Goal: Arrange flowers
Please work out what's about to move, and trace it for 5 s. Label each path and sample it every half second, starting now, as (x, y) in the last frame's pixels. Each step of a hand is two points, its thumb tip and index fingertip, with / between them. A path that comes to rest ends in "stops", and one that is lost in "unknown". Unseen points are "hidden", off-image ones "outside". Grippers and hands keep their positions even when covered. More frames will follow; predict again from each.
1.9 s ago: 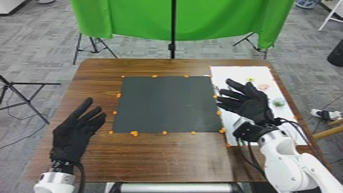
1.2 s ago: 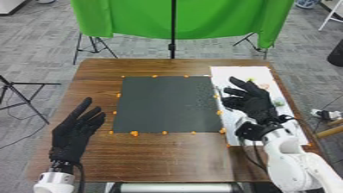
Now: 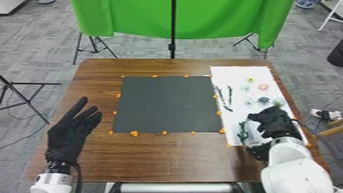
green leafy sprig: (243, 132) (243, 132) (243, 132) (242, 132) (206, 114) (147, 103) (144, 111) (141, 118) stops
left robot hand: (65, 122)/(85, 99) (64, 121)/(84, 98) (63, 121)/(83, 98) (60, 121)/(80, 98) (58, 121)/(78, 98) (61, 113)/(81, 90) (65, 106)/(85, 84) (69, 99)/(89, 78) (59, 111)/(81, 88) (53, 124)/(72, 101) (53, 126)/(72, 102)
right robot hand: (249, 116)/(260, 115) (244, 121)/(251, 117) (238, 127)/(242, 119) (239, 127)/(244, 119) (206, 110)/(211, 102) (144, 100)/(146, 92) (140, 107)/(143, 100) (136, 115)/(139, 108) (135, 114)/(142, 104) (176, 83)/(192, 77) (254, 103)/(269, 97)

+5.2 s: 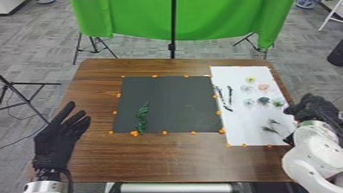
thin branched sprig with green tufts: (280, 130) (280, 130) (275, 122) (262, 116) (223, 116) (183, 117) (167, 117) stops
left robot hand: (53, 127)/(72, 103) (53, 127)/(73, 103) (52, 126)/(71, 103) (51, 125)/(71, 102) (52, 123)/(72, 99) (53, 120)/(73, 97) (55, 118)/(75, 95) (57, 118)/(78, 95) (58, 118)/(79, 96) (55, 122)/(76, 99) (55, 124)/(76, 100)
right robot hand: (285, 111)/(300, 106) (280, 133)/(292, 129) (274, 123)/(284, 117) (262, 114)/(270, 107) (222, 112)/(227, 105) (182, 110)/(185, 103) (164, 110)/(167, 103) (161, 111)/(165, 104) (167, 107)/(173, 100) (210, 83)/(223, 77) (225, 77)/(239, 72)

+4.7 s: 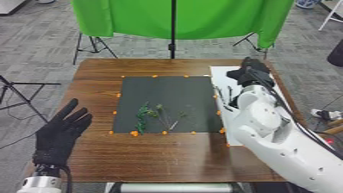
dark forked stem: (223, 99) hidden hidden hidden hidden hidden hidden (194, 117) stops
right robot hand: (227, 74)/(243, 68) (224, 80)/(236, 75) (220, 85)/(229, 82) (219, 92)/(224, 89) (222, 97)/(226, 90) (207, 95)/(211, 87) (192, 117)/(196, 108) (191, 119)/(196, 109) (196, 113)/(207, 102) (227, 94)/(240, 86) (241, 99)/(250, 93)

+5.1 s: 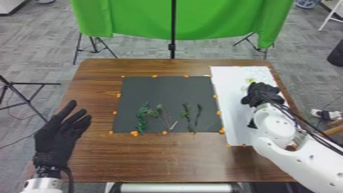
left robot hand: (53, 125)/(73, 102) (53, 125)/(74, 102) (51, 123)/(72, 100) (49, 117)/(71, 95) (51, 109)/(73, 88) (51, 112)/(73, 90) (50, 121)/(72, 99) (53, 128)/(73, 104) (55, 131)/(75, 107) stops
right robot hand: (242, 101)/(250, 95) (242, 102)/(245, 96) (204, 98)/(207, 90) (134, 98)/(133, 90) (125, 111)/(123, 103) (127, 112)/(125, 101) (147, 102)/(150, 90) (221, 82)/(231, 75) (253, 92)/(265, 86) (259, 101)/(269, 95) (257, 102)/(262, 96)

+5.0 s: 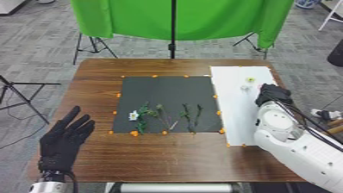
left robot hand: (58, 131)/(78, 108) (56, 131)/(77, 108) (57, 128)/(78, 105) (64, 110)/(84, 89) (65, 107)/(86, 86) (65, 107)/(86, 86) (62, 117)/(83, 95) (61, 128)/(81, 105) (63, 130)/(83, 107) stops
right robot hand: (257, 102)/(262, 96) (244, 97)/(250, 90) (179, 80)/(182, 71) (146, 85)/(146, 76) (148, 94)/(147, 85) (143, 95)/(143, 84) (143, 92)/(150, 81) (198, 75)/(209, 67) (256, 87)/(270, 82) (273, 97)/(286, 91) (275, 102)/(282, 96)

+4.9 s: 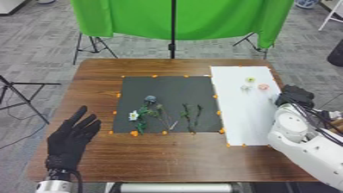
pale blue flower with green leaves: (275, 100) (273, 99) hidden hidden hidden hidden hidden hidden hidden (154, 108) (154, 108)
right robot hand: (276, 102)/(282, 96) (271, 101)/(280, 95) (262, 99)/(271, 93) (263, 101)/(269, 95) (227, 101)/(231, 95) (182, 102)/(183, 94) (147, 103)/(145, 94) (147, 107)/(146, 97) (148, 101)/(149, 90) (177, 84)/(183, 74) (228, 78)/(236, 71)

